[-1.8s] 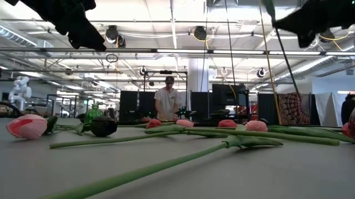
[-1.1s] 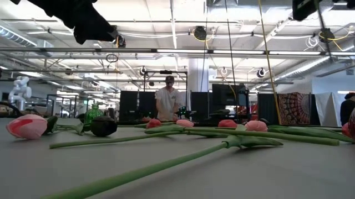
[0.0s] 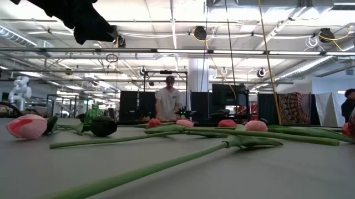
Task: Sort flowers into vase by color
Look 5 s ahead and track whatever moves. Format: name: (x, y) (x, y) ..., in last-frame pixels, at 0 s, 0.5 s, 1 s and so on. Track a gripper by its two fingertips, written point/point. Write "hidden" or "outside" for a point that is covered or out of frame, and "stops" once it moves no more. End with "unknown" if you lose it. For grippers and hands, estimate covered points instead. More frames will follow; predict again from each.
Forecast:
robot's left gripper: (113, 40)/(112, 31) (113, 40)/(112, 31) (113, 39)/(112, 30) (113, 39)/(112, 30) (113, 39)/(112, 30) (113, 39)/(112, 30) (113, 39)/(112, 30) (113, 40)/(112, 30) (114, 45)/(108, 38) (113, 88)/(104, 88) (91, 105)/(78, 104)

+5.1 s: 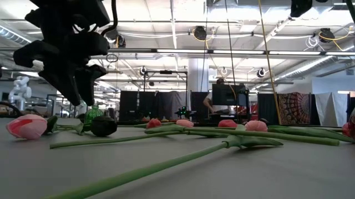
dark purple tulip: (93, 127) (93, 127) (93, 127) (105, 117) (117, 107) (144, 74) (167, 30) (186, 13) (200, 14) (206, 16) (212, 18)
robot's left gripper: (90, 105)/(77, 105) (89, 119)/(75, 120) (86, 130)/(72, 133) (82, 131)/(78, 132) (95, 120)/(94, 121) (140, 77)/(140, 77) (183, 10)/(184, 10) outside outside outside outside
robot's right gripper: outside outside outside outside outside outside outside outside outside outside outside/(237, 2)

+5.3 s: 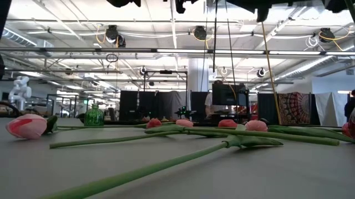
dark purple tulip: (216, 19) (216, 19) (217, 19) (218, 19) (218, 19) (223, 19) (247, 19) (280, 21) (318, 16) (342, 12) hidden
robot's left gripper: outside outside outside outside outside outside outside outside outside outside (222, 5)/(225, 1)

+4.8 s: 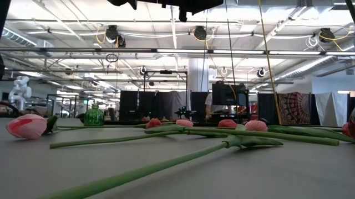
robot's left gripper: outside (220, 17)/(223, 13) (221, 19)/(223, 15) (220, 23)/(221, 18) (216, 6)/outside (217, 10)/(214, 3) (217, 10)/(214, 3) (217, 15)/(215, 9) (193, 63)/(193, 61) (167, 81)/(167, 83) (154, 92)/(155, 93)

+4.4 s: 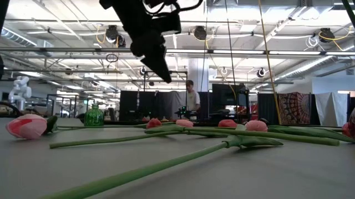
light pink tulip: (146, 125) (146, 125) (146, 125) (146, 125) (146, 125) (146, 125) (146, 125) (146, 124) (152, 98) (148, 47) (116, 17)
robot's left gripper: (168, 81)/(168, 82) (157, 88)/(158, 90) (138, 111)/(139, 113) (143, 115)/(144, 116) (142, 123)/(142, 124) (141, 127)/(141, 128) (141, 127)/(141, 128) (141, 127)/(141, 127) (152, 103)/(152, 103) (149, 40)/(149, 40) (117, 14)/(117, 14)

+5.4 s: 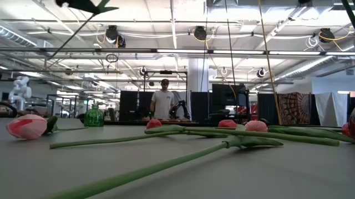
light pink tulip: (92, 16) (86, 25) (79, 34) (79, 40) (88, 42) (93, 45) (97, 50) (98, 53) (99, 55) (99, 58) (100, 62)
robot's left gripper: (97, 13)/(97, 13) (77, 20)/(78, 20) (80, 28)/(80, 28) (82, 32)/(82, 31) (93, 38)/(93, 38) (96, 42)/(96, 42) (98, 47)/(99, 47) (100, 47)/(100, 47) (100, 48)/(101, 48) (102, 51)/(102, 51) (102, 53)/(102, 53)

